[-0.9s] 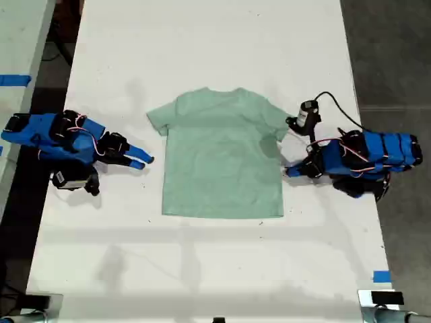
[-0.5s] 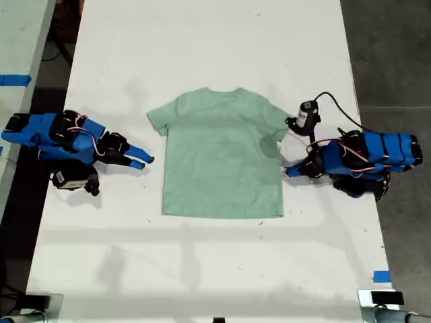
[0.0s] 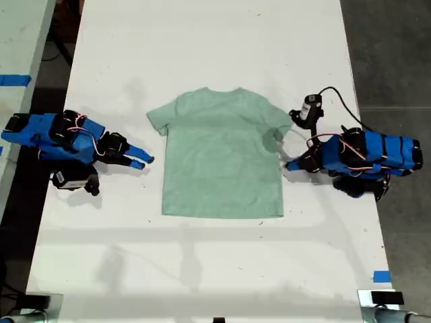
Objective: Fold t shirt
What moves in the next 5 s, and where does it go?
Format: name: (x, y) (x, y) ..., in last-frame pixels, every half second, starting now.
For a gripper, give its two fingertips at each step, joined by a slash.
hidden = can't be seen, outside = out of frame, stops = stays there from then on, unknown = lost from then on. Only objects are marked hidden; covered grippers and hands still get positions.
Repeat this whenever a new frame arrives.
robot's right gripper: (290, 166)/(290, 167) (291, 165)/(290, 165) (287, 158)/(287, 158) (306, 123)/(292, 115) (302, 120)/(294, 113) (298, 123)/(297, 122) (293, 108)/(293, 107) (298, 118)/(282, 109) (294, 120)/(292, 120) (253, 108)/(251, 108) (236, 126)/(218, 131)

